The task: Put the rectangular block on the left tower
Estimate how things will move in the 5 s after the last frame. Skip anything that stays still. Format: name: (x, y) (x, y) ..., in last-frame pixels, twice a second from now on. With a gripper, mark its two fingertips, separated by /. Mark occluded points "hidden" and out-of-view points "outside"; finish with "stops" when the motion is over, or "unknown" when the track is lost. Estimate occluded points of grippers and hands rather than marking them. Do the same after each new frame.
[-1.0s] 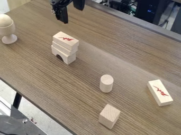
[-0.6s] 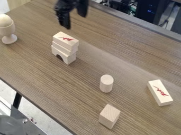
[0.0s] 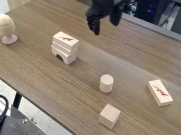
rectangular wooden block with red logo: (160, 93) (160, 93) (160, 93) (160, 93) (160, 93) (160, 93) (151, 83) (129, 60) (106, 36) (88, 34) (77, 35)
black robot gripper: (96, 34)/(115, 25) (124, 46)/(146, 40) (141, 63)/(165, 59) (148, 76)/(173, 74) (153, 88)/(177, 86) (152, 95)/(175, 93) (144, 87)/(160, 85) (122, 64)/(137, 59) (100, 41)/(113, 33) (82, 39)/(94, 30) (73, 40)/(83, 32)

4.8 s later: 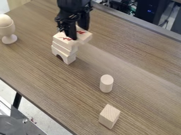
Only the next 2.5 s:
rectangular wooden block with red logo: (79, 34) (75, 36) (72, 37) (73, 36) (72, 36) (70, 35)
black robot gripper: (74, 39)/(85, 31) (70, 42)/(81, 33) (68, 43)/(79, 34) (69, 42)/(79, 33) (68, 42)/(78, 33) (66, 41)/(76, 32)

